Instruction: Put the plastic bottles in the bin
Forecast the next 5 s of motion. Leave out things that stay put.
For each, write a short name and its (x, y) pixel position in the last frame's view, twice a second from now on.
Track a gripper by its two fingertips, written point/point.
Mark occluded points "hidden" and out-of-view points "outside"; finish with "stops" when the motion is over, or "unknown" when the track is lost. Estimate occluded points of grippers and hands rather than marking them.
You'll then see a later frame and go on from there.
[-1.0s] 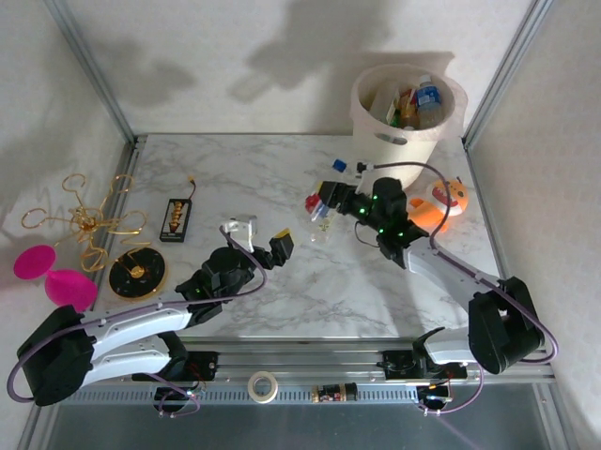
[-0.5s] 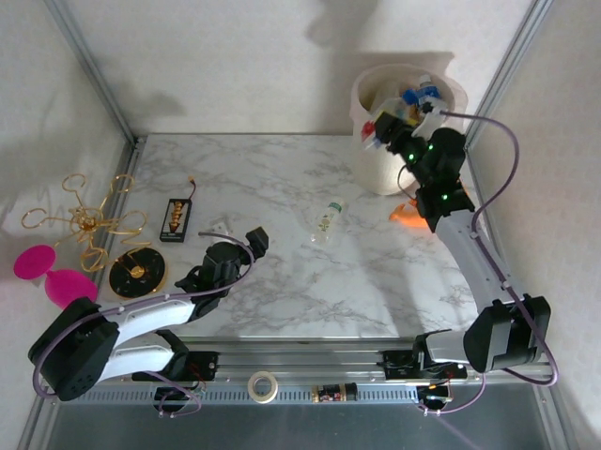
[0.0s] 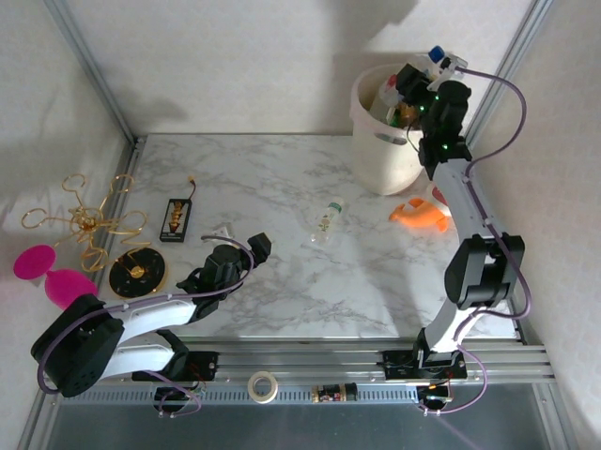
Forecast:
clear bottle with blue cap and red-blue label: (408, 79) (392, 87) (390, 98) (397, 105) (404, 112) stops
clear bottle with white cap and green band: (326, 222) (326, 222) (326, 222) (326, 222) (326, 222) (326, 222) (326, 222) (324, 221) (314, 206) (297, 206) (292, 211)
robot's left gripper: (237, 246)/(262, 235) (238, 245)/(263, 234) (237, 246)/(261, 236) (254, 237)/(280, 231) (285, 227)/(314, 227) (311, 225)/(340, 232) (316, 228)/(337, 233) (314, 231)/(331, 236) (304, 222)/(320, 226) (287, 224)/(304, 228) (281, 227)/(298, 232)
robot's right gripper: (407, 67)/(421, 74) (392, 77)/(405, 85) (399, 72)/(424, 85) (409, 111)/(437, 123) (375, 187)/(400, 197) (373, 219)/(394, 233) (378, 218)/(398, 232) (377, 217)/(395, 231) (354, 216)/(370, 228) (309, 204)/(324, 211) (284, 210)/(296, 215)

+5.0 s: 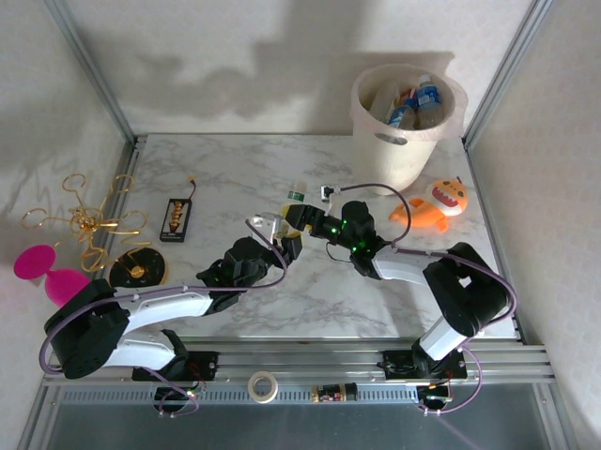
clear bottle with white cap and green band: (292, 211) (294, 211) (314, 190) (362, 136) (408, 85) (397, 94) (391, 97) stops
robot's left gripper: (281, 227)/(298, 232) (277, 227)/(301, 234) (266, 223)/(296, 231) (229, 226)/(259, 220) (221, 234)/(248, 224) (217, 235)/(243, 225) (212, 234)/(239, 223) (203, 233)/(231, 220) (181, 224)/(212, 210) (171, 216)/(204, 202) (164, 226)/(196, 213)
robot's right gripper: (284, 210)/(296, 215) (284, 211)/(292, 214) (299, 200)/(308, 203) (354, 132)/(366, 136) (404, 75)/(417, 83) (396, 83)/(408, 92) (395, 76)/(418, 92) (421, 81)/(453, 96) (412, 171)/(443, 183) (403, 212)/(435, 220) (400, 210)/(433, 215)

